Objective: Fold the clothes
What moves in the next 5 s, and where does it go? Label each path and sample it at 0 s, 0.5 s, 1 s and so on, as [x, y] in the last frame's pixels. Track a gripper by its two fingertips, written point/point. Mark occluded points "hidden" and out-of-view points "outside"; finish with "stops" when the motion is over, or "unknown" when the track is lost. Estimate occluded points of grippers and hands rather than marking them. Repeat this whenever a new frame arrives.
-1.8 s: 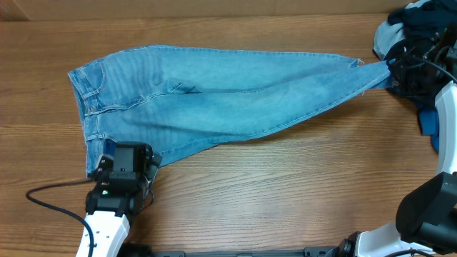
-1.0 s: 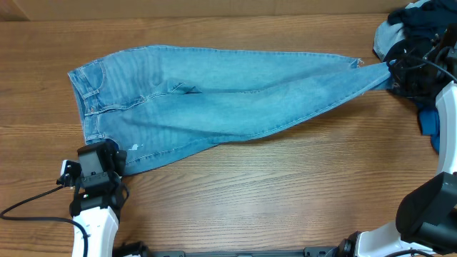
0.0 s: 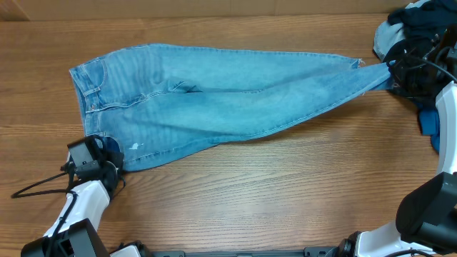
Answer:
blue denim jeans: [203, 96] [212, 89] [218, 101] [210, 99] [202, 97] [197, 96] stops
robot's left gripper: [114, 162]/[114, 161] [76, 102]/[76, 102] [55, 116]/[55, 116] [73, 119]/[73, 119] [75, 108]/[75, 108] [76, 104]/[76, 104] [72, 108]/[72, 108] [67, 121]/[71, 94] [69, 122]/[75, 90] [55, 130]/[61, 96] [118, 90]/[118, 90]
robot's right gripper: [397, 70]/[397, 70] [400, 87]/[400, 87] [401, 101]/[401, 101] [378, 64]/[379, 64] [366, 49]/[366, 49] [360, 50]/[360, 50] [358, 49]/[358, 49] [358, 24]/[367, 49] [353, 35]/[353, 35] [349, 42]/[349, 42] [325, 64]/[325, 64]

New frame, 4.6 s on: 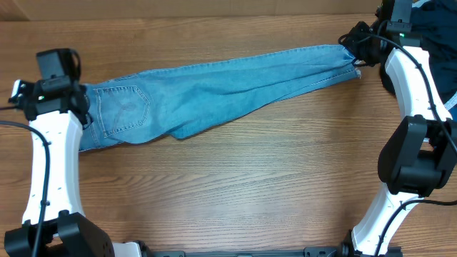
robot's left gripper: [58, 117]/[63, 98] [128, 96]/[128, 96] [138, 109]/[138, 109] stops
robot's right gripper: [349, 42]/[349, 42] [324, 66]/[324, 66] [311, 74]/[311, 74] [302, 60]/[302, 60] [320, 45]/[320, 45] [306, 74]/[306, 74] [302, 67]/[302, 67] [303, 54]/[303, 54] [317, 41]/[317, 41] [273, 83]/[273, 83] [275, 64]/[275, 64]

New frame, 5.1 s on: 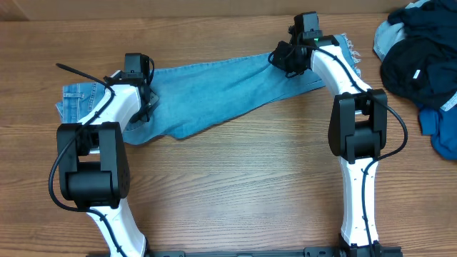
blue denim jeans: [202, 94] [202, 94] [202, 94] [202, 95] [207, 103] [214, 105] stops
robot's left gripper: [138, 108]/[138, 108] [138, 108]/[138, 108] [138, 108]/[139, 108] [142, 107]/[142, 107] [142, 77]/[142, 77] [149, 85]/[149, 85] [138, 102]/[138, 102] stops
robot's right gripper: [275, 64]/[275, 64] [307, 56]/[307, 56] [343, 48]/[343, 48] [333, 66]/[333, 66] [350, 96]/[350, 96] [367, 91]/[367, 91] [383, 63]/[383, 63] [403, 78]/[403, 78] [376, 84]/[394, 105] [374, 91]/[392, 110] [354, 87]/[368, 106]

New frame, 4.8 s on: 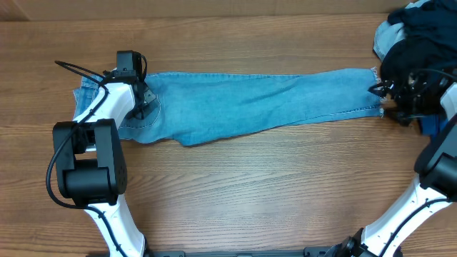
blue denim jeans: [214, 105] [214, 104] [218, 103] [239, 98] [241, 95] [220, 96] [211, 97] [210, 100] [212, 101] stops
robot's left gripper: [138, 104]/[138, 104] [138, 104]/[138, 104] [140, 103]/[140, 103] [146, 79]/[146, 79] [148, 68]/[148, 68] [130, 55]/[130, 55] [122, 52]/[123, 52] [123, 53]/[123, 53] [150, 80]/[150, 80] [165, 100]/[165, 100] [167, 103]/[167, 103]
robot's right gripper: [369, 91]/[385, 111] [339, 83]/[348, 95] [359, 82]/[359, 83] [414, 51]/[414, 51] [280, 49]/[280, 49] [210, 64]/[210, 64] [180, 83]/[180, 83] [150, 94]/[181, 86] [297, 34]/[333, 45] [334, 39]/[372, 48] [295, 94]/[320, 97]

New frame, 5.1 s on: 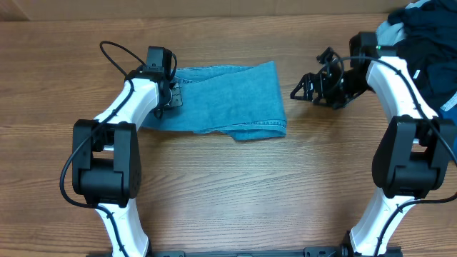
blue denim jeans: [216, 101] [216, 101] [216, 101] [223, 98] [259, 83] [294, 69] [261, 65] [250, 62] stops
robot's left gripper: [167, 103]/[167, 103] [168, 103]/[168, 103] [168, 103]/[168, 103] [168, 103]/[168, 103] [169, 92]/[169, 92] [158, 47]/[158, 47] [162, 52]/[162, 52] [164, 53]/[164, 53] stops
robot's right gripper: [290, 99]/[312, 103] [262, 108]/[279, 108] [266, 108]/[288, 109] [256, 106]/[270, 111] [278, 97]/[279, 97] [345, 59]/[346, 59] [263, 55]/[264, 55] [238, 57]/[256, 57] [217, 59]/[232, 60] [260, 34]/[260, 34] [226, 75]/[226, 75]

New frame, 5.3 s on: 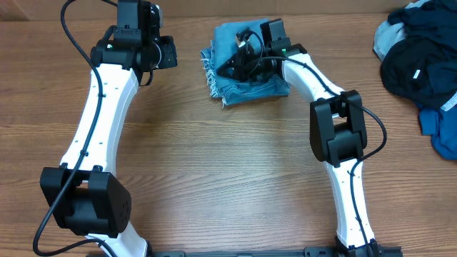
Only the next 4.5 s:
blue denim jeans: [247, 63] [248, 62] [251, 62] [254, 62] [255, 62] [249, 65] [251, 65] [230, 49] [183, 52] [141, 60]
robot's left gripper: [166, 54]/[167, 54] [173, 44]/[183, 42] [198, 65]/[218, 52] [211, 67]/[226, 54] [217, 67]/[230, 54] [218, 70]/[232, 58] [227, 64]/[228, 64] [211, 39]/[211, 39] [154, 43]/[155, 42] [110, 60]/[110, 59]
robot's right gripper: [218, 74]/[218, 74] [287, 21]/[287, 21] [321, 27]/[321, 27] [314, 40]/[314, 40] [287, 63]/[287, 63] [266, 69]/[266, 69] [269, 73]/[269, 73] [321, 53]/[321, 53] [322, 48]/[322, 48] [321, 54]/[321, 54]

